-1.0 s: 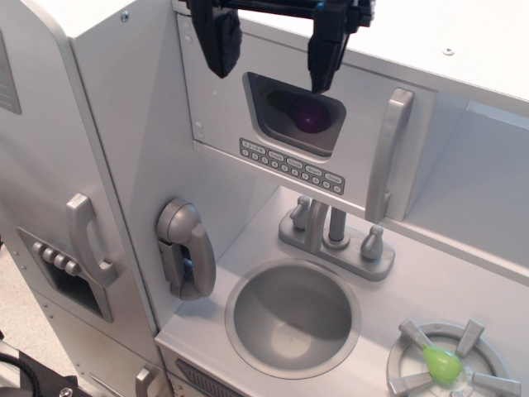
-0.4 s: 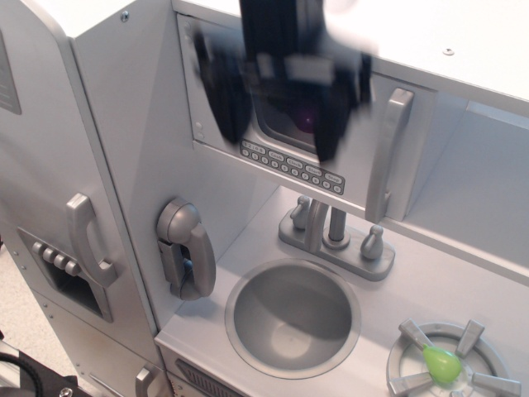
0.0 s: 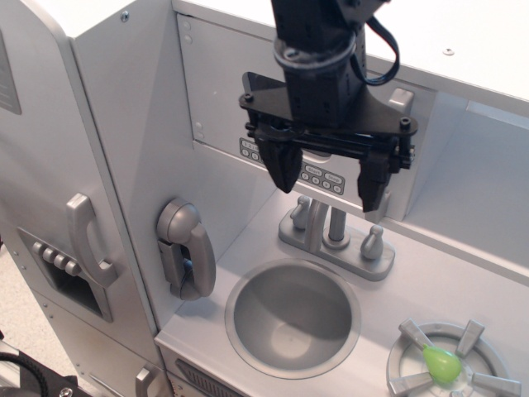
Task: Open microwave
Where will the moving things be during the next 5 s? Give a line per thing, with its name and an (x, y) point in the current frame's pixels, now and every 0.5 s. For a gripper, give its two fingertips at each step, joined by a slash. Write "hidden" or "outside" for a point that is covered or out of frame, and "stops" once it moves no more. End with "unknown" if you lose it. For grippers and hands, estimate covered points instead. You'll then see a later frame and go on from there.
white microwave door with grey handle: (303, 119) (303, 119) (303, 119) (300, 121) (289, 133) (283, 138) (279, 141) (279, 141) (279, 141) (222, 159) (164, 177)
black robot gripper: (287, 193)/(369, 212) (338, 164)/(418, 178) (365, 140)/(434, 152) (371, 146)/(404, 151) (350, 163)/(381, 171) (321, 201)/(389, 220) (349, 241)/(446, 269) (376, 194)/(468, 215) (403, 146)/(490, 160) (293, 170)/(371, 190) (183, 194)/(251, 220)

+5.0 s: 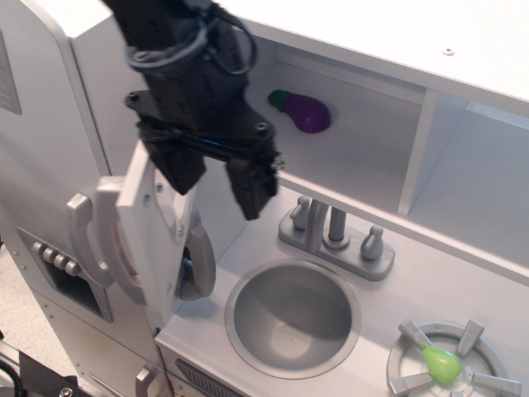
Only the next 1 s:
black robot gripper: (183, 194)/(251, 220) (150, 157)/(223, 180) (94, 133)/(160, 157)

